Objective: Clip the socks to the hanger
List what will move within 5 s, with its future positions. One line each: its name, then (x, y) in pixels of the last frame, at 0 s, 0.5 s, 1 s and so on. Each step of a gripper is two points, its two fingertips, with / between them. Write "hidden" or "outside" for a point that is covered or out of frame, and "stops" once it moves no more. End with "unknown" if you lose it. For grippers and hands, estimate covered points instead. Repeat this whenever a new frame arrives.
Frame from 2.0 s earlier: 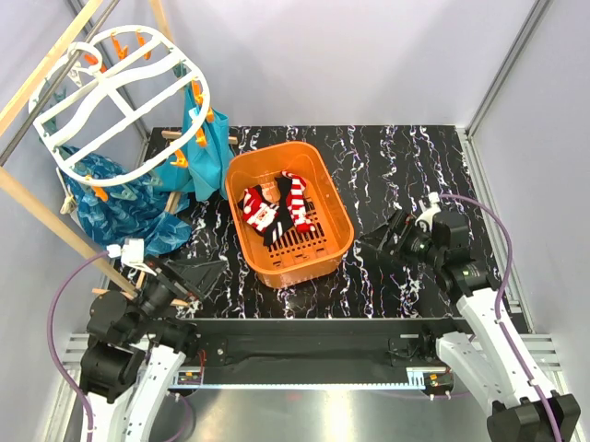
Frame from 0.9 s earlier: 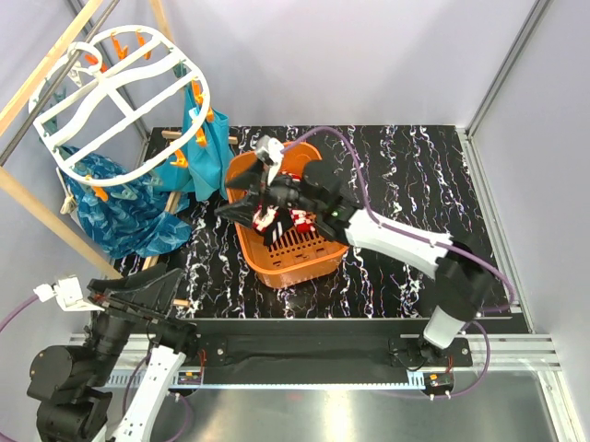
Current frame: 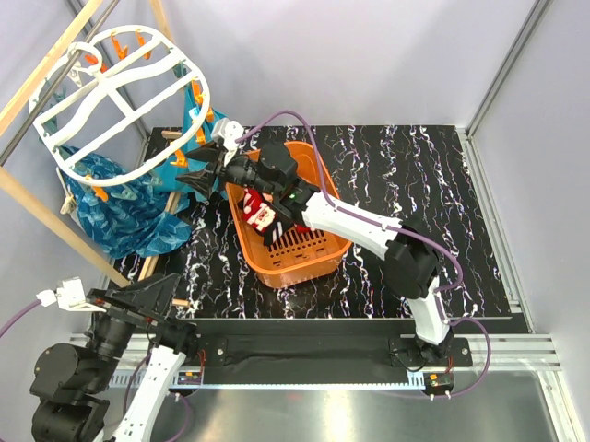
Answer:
white round clip hanger: (120, 105) (120, 104) (119, 106) (124, 113) (124, 120) (124, 121) (124, 119) (126, 117) (130, 116) stops
orange clothes clip: (180, 159) (178, 159) (178, 167) (191, 161) (186, 163) (186, 165) (188, 167) (190, 167) stops
teal clothes clip: (127, 193) (127, 193) (123, 195) (127, 196) (112, 200) hidden hidden hidden hidden hidden (125, 196)
robot's left gripper: (160, 274)/(175, 273) (160, 274)/(175, 274) (160, 253)/(175, 257) (139, 218)/(150, 223) (168, 181)/(172, 177) (179, 175)/(181, 164) (180, 166)/(182, 154) (178, 178)/(181, 166) (183, 169)/(189, 156) (184, 162)/(188, 153) (167, 183)/(175, 183)
robot's right gripper: (176, 177)/(185, 155) (176, 170)/(178, 165) (182, 181)/(183, 180) (197, 174)/(197, 174) (194, 181)/(194, 181) (193, 181)/(193, 181) (194, 183)/(194, 183) (196, 184)/(196, 184) stops

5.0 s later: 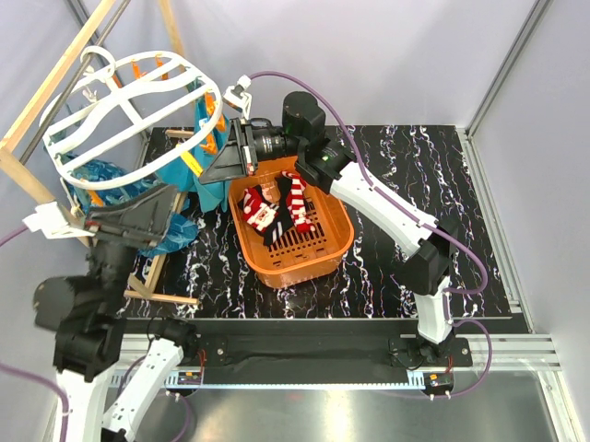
orange clothes clip: (192, 164) (194, 165) (195, 164) (196, 163) (197, 164) (197, 165) (197, 166) (197, 166) (197, 170) (196, 175) (198, 177)
robot's left gripper: (163, 183)/(172, 185) (176, 156)/(184, 147) (181, 173)/(190, 161) (184, 157)/(191, 146) (187, 155)/(194, 143) (188, 155)/(196, 143) (190, 153)/(194, 148) (188, 154)/(192, 150) (186, 163)/(190, 158) (187, 166)/(190, 162) (189, 168)/(193, 164)
robot's right gripper: (199, 181)/(200, 181) (200, 180)/(200, 180) (200, 179)/(200, 179) (200, 176)/(200, 176) (200, 175)/(200, 175) (201, 175)/(201, 175) (201, 177)/(201, 177) (214, 186)/(226, 186) (264, 165)/(288, 159) (284, 191)/(305, 186) (297, 177)/(304, 175)

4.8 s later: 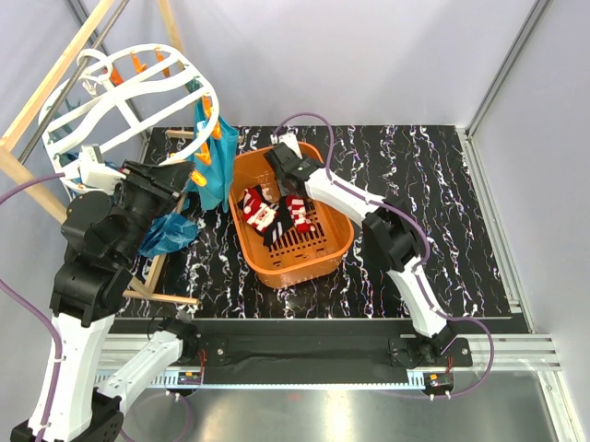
red and white striped sock: (297, 201) (294, 200) (282, 193) (274, 218) (280, 184) (273, 192) (270, 197) (275, 196) stops
robot's right gripper: (291, 187)/(308, 182) (300, 173)/(300, 173) (290, 175)/(290, 175) (270, 212)/(270, 212) (269, 165)/(269, 165) (266, 187)/(278, 183) (286, 161)/(302, 163) (292, 180)/(304, 183) (293, 186)/(306, 189) (294, 187)/(306, 190) (291, 186)/(301, 188)

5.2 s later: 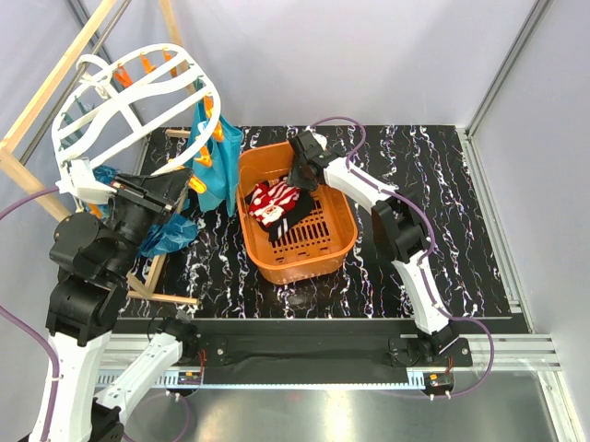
red and white striped sock: (277, 196) (278, 202) (278, 209) (290, 227) (296, 224) (295, 226) (292, 224) (286, 222) (269, 223) (252, 223) (239, 223)
robot's right gripper: (290, 185)/(302, 188) (298, 184)/(298, 184) (291, 187)/(291, 187) (276, 211)/(285, 207) (300, 203)/(315, 202) (292, 219)/(309, 218) (291, 191)/(291, 191) (279, 210)/(279, 210) (263, 231)/(263, 231) (234, 216)/(234, 216) (223, 206)/(223, 206)

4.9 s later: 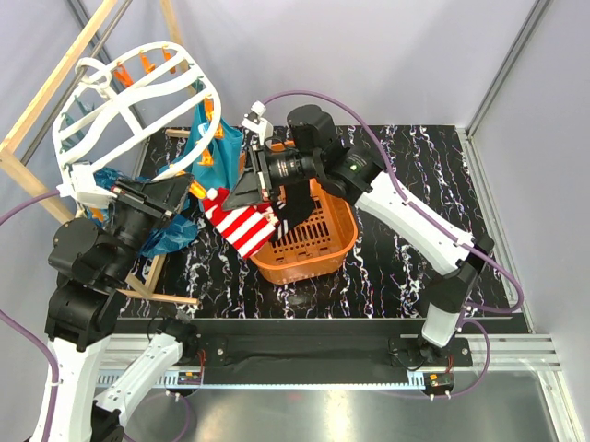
red and white striped sock: (240, 223) (237, 221) (234, 218) (230, 214) (219, 213) (191, 212) (205, 211) (205, 211) (204, 219) stops
white round clip hanger: (136, 117) (136, 117) (135, 117) (132, 118) (123, 121) stops
orange clothes clip: (196, 189) (196, 190) (195, 191) (192, 190) (182, 183) stops
robot's left gripper: (188, 178)/(190, 175) (188, 178)/(190, 175) (187, 180)/(190, 177) (186, 183)/(188, 179) (179, 202)/(187, 191) (146, 231)/(157, 239) (106, 247)/(125, 254) (101, 260)/(120, 265) stops
robot's right gripper: (223, 207)/(223, 207) (222, 205)/(222, 205) (218, 202)/(218, 202) (212, 196)/(212, 196) (208, 201)/(211, 201) (219, 216)/(230, 212) (190, 286)/(197, 254) (163, 250)/(171, 220) (150, 217)/(161, 195) (152, 212)/(158, 199) (150, 216)/(154, 209)

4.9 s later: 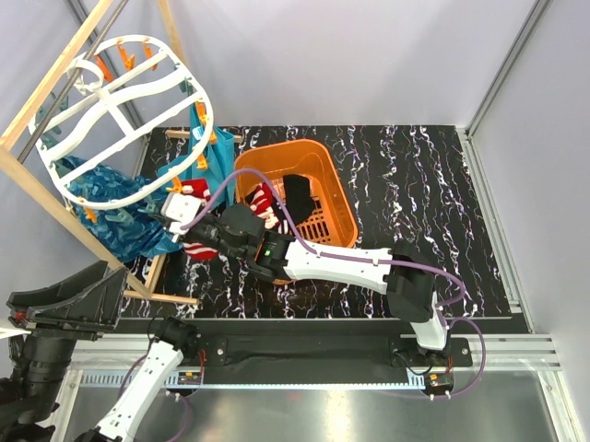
red and white striped sock: (198, 219) (217, 213) (232, 207) (227, 208) (215, 212) (203, 215) (208, 212) (213, 205) (216, 202) (213, 204) (213, 206)
white round clip hanger: (122, 121) (124, 126) (126, 132) (122, 138) (119, 141) stops
orange clothes clip: (175, 186) (188, 177) (200, 168) (196, 172) (192, 174) (191, 175) (193, 173) (195, 171) (195, 171) (194, 173) (194, 176)
teal clothes clip: (123, 216) (150, 204) (175, 193) (171, 195) (168, 195) (168, 195) (173, 199) (176, 204) (176, 208) stops
robot's left gripper: (103, 261)/(122, 266) (120, 256)/(133, 259) (158, 222)/(163, 220) (163, 207)/(165, 204) (173, 200)/(177, 193) (168, 191)/(170, 185) (167, 183)/(167, 183) (169, 186)/(169, 184) (168, 187)/(169, 186) (169, 189)/(170, 188) (168, 192)/(169, 191)
robot's right gripper: (151, 212)/(154, 205) (165, 210)/(168, 204) (182, 209)/(184, 208) (177, 214)/(179, 215) (175, 213)/(177, 214) (174, 212)/(176, 213) (175, 211)/(177, 213) (208, 209)/(223, 206) (269, 184)/(290, 179) (286, 190)/(303, 187) (270, 201)/(290, 196)

